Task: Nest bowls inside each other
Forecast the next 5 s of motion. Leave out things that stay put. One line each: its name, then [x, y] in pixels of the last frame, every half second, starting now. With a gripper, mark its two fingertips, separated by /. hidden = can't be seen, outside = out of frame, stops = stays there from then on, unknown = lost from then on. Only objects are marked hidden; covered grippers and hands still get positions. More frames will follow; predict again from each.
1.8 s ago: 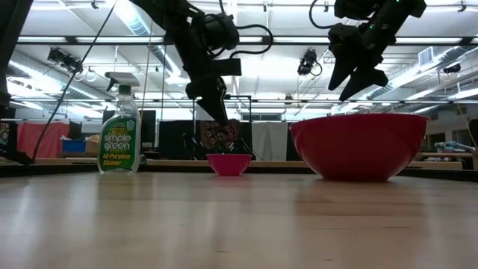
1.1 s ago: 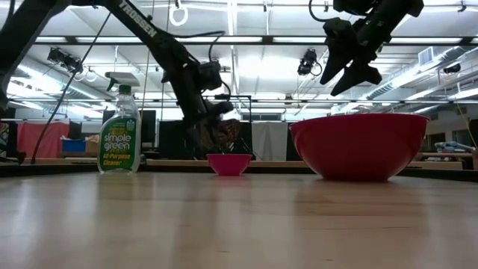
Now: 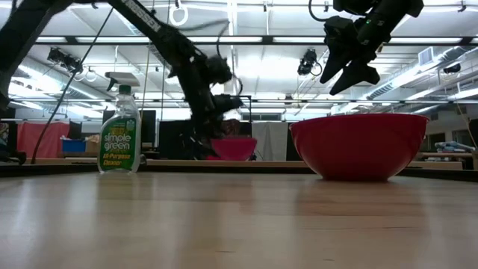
small pink bowl: [233, 149] [253, 107] [271, 81] [273, 66] [275, 57] [278, 57] [292, 61] [317, 66] [343, 113] hidden hidden
robot's left gripper: [220, 149]/[220, 149] [239, 111]/[239, 111] [253, 85]/[253, 85] [251, 68]/[252, 68] [256, 59]/[257, 58] [258, 59]/[261, 58] [261, 65]/[279, 55] [263, 57]/[281, 45] [269, 47]/[285, 32] [275, 37]/[289, 23] [276, 35]/[289, 21]
robot's right gripper: [321, 82]/[330, 94] [308, 61]/[316, 72] [295, 40]/[301, 50] [296, 47]/[304, 51] [285, 59]/[293, 62] [290, 60]/[293, 61] [293, 64]/[295, 65] [321, 67]/[322, 68] [345, 109]/[346, 110] [354, 137]/[356, 137] [351, 136]/[357, 138]

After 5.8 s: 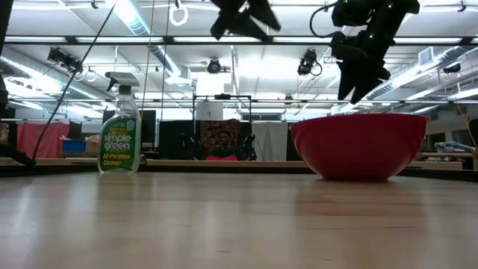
robot's left gripper: [268, 38]/[279, 29] [268, 41]/[277, 34] [257, 31]/[265, 22] [216, 35]/[222, 22] [172, 53]/[177, 39] [152, 57]/[155, 41] [133, 62]/[136, 47] [126, 71]/[129, 55] [130, 73]/[131, 56] [125, 92]/[130, 77] [128, 88]/[131, 82]
robot's right gripper: [340, 100]/[352, 105] [322, 62]/[334, 75] [341, 39]/[348, 53] [366, 10]/[367, 29] [393, 5]/[391, 24] [398, 5]/[396, 19] [399, 1]/[396, 15] [381, 22]/[379, 30] [367, 56]/[366, 63] [364, 77]/[364, 80] [364, 85]/[364, 86]

